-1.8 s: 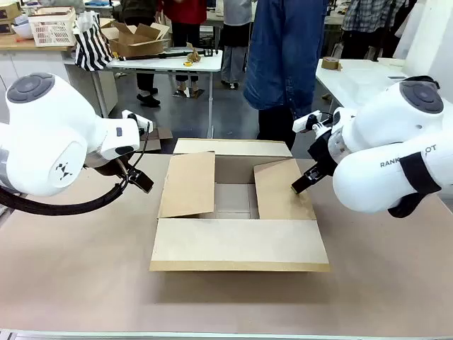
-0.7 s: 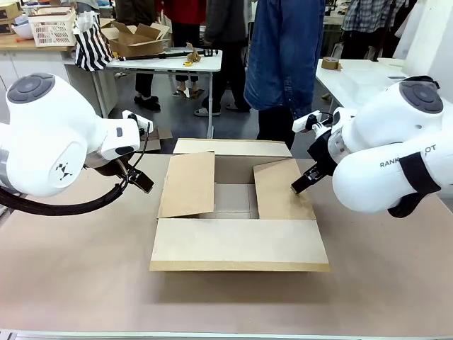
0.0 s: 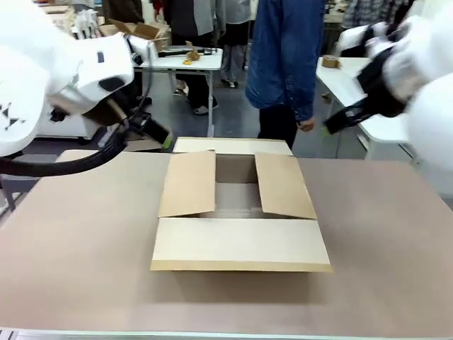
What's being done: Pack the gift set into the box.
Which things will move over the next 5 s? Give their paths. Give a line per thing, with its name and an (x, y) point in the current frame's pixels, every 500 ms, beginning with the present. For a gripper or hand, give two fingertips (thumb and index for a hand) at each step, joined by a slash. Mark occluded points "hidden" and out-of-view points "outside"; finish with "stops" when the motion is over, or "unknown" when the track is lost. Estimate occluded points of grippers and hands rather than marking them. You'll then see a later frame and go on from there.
hand on the left: (313, 127)/(307, 131) (354, 95)/(355, 101) outside outside outside (387, 79)/(391, 85) (382, 69)/(386, 75) (377, 79)/(380, 85) (376, 77)/(379, 83) (378, 71)/(381, 77) (380, 68)/(383, 74)
robot's left gripper: (166, 144)/(137, 128) (167, 141)/(139, 125) (127, 110)/(125, 121) (96, 54)/(110, 87) (83, 57)/(99, 88) (166, 85)/(158, 101) (225, 142)/(199, 141) (233, 161)/(206, 154) (230, 167)/(200, 159) (219, 177)/(187, 165) (212, 182)/(181, 169)
robot's right gripper: (360, 119)/(326, 132) (390, 114)/(349, 128) (375, 122)/(350, 101) (358, 126)/(347, 90) (367, 124)/(352, 90) stops

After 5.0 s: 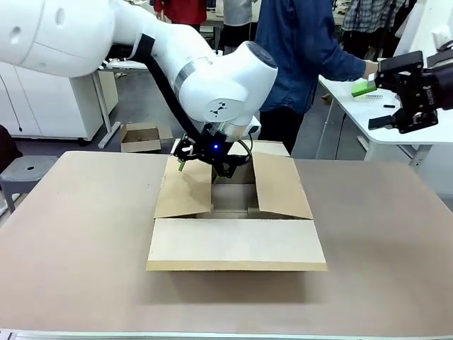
hand on the left: (380, 68)/(383, 74) (386, 86)/(390, 93) (391, 101)/(396, 108) (388, 91)/(392, 96) (388, 69)/(390, 75) (380, 71)/(383, 78) (373, 77)/(377, 84) (374, 77)/(377, 83) (376, 74)/(379, 80) outside outside
robot's left gripper: (212, 182)/(181, 169) (209, 181)/(179, 167) (202, 173)/(171, 158) (194, 160)/(162, 145) (175, 152)/(140, 139) (157, 152)/(118, 147) (136, 152)/(97, 154) (133, 158)/(101, 163) stops
robot's right gripper: (368, 125)/(353, 91) (368, 125)/(353, 91) (369, 125)/(353, 91) (369, 125)/(353, 92) (369, 125)/(353, 92) (368, 125)/(353, 92) (368, 125)/(353, 92) (368, 125)/(353, 92) (368, 125)/(352, 92) (262, 177)/(232, 162) (284, 195)/(252, 195)

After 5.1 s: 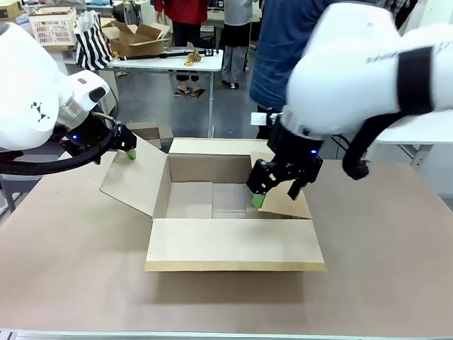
hand on the left: outside outside outside (385, 49)/(381, 57) (376, 53)/(374, 60) outside outside outside outside (383, 64)/(391, 62) (394, 65)/(400, 65)
robot's right gripper: (289, 199)/(255, 204) (276, 180)/(240, 192) (280, 182)/(246, 190) (296, 175)/(263, 184) (307, 159)/(271, 166) (335, 157)/(296, 162) (336, 159)/(297, 164) (359, 153)/(320, 144) (362, 171)/(327, 158) (360, 177)/(328, 163) (359, 176)/(326, 162)

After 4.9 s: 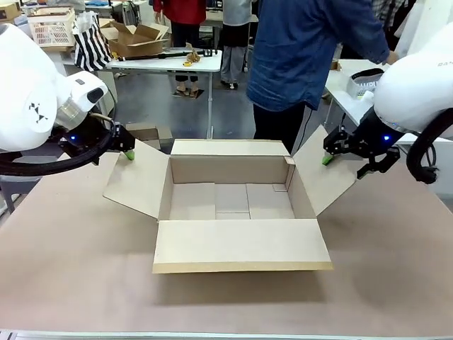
hand on the left: (395, 63)/(401, 63) (390, 72)/(396, 71) (396, 49)/(397, 54) (374, 58)/(379, 59) (356, 71)/(360, 71) (350, 73)/(348, 77) (341, 82)/(333, 88) (314, 114)/(305, 119) (307, 128)/(297, 131) (314, 128)/(304, 132) (309, 127)/(299, 130)

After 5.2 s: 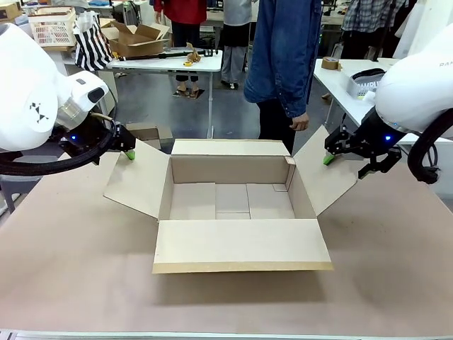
white plastic basket with gift set: (369, 86) (369, 86) (369, 86) (372, 66) (356, 60) (322, 72) (288, 84) (263, 92) (237, 129) (232, 177) (234, 192)
hand on the left: (306, 126)/(296, 130) (361, 94)/(356, 102) (384, 84)/(382, 92) (384, 58)/(381, 66) (364, 56)/(360, 64) (308, 61)/(305, 71) (253, 67)/(250, 78) (217, 69)/(210, 80) (183, 106)/(172, 115) (177, 160)/(167, 173) (183, 178)/(172, 193)
hand on the right: outside outside outside (350, 46)/(356, 50) (349, 44)/(355, 43) (329, 56)/(337, 59) (309, 68)/(319, 74) (299, 74)/(307, 83) (288, 110)/(297, 121) (282, 158)/(294, 167) (281, 176)/(293, 185)

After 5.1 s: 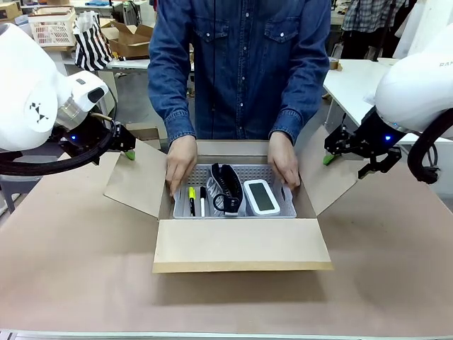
hand on the left: (184, 180)/(173, 195) (197, 149)/(190, 159) (202, 125)/(201, 133) outside outside outside outside outside (196, 145)/(191, 153) (184, 150)/(186, 161) (172, 155)/(180, 170)
hand on the right: (280, 178)/(292, 188) (275, 147)/(284, 162) (295, 139)/(297, 146) (286, 148)/(291, 154) (291, 148)/(295, 151) (292, 152)/(296, 155) (294, 157)/(299, 159) (294, 153)/(298, 157) (293, 152)/(299, 158) (290, 154)/(302, 161) (286, 156)/(305, 164)
robot's left gripper: (131, 157)/(99, 161) (131, 157)/(99, 161) (131, 157)/(99, 161) (131, 157)/(99, 161) (131, 157)/(99, 161) (132, 157)/(99, 161) (150, 114)/(122, 123) (143, 96)/(121, 108) stops
robot's right gripper: (359, 176)/(326, 162) (359, 176)/(326, 162) (359, 176)/(326, 162) (359, 176)/(326, 162) (359, 176)/(326, 162) (359, 176)/(326, 162) (353, 147)/(331, 118) (357, 141)/(344, 107) (356, 142)/(340, 109) stops

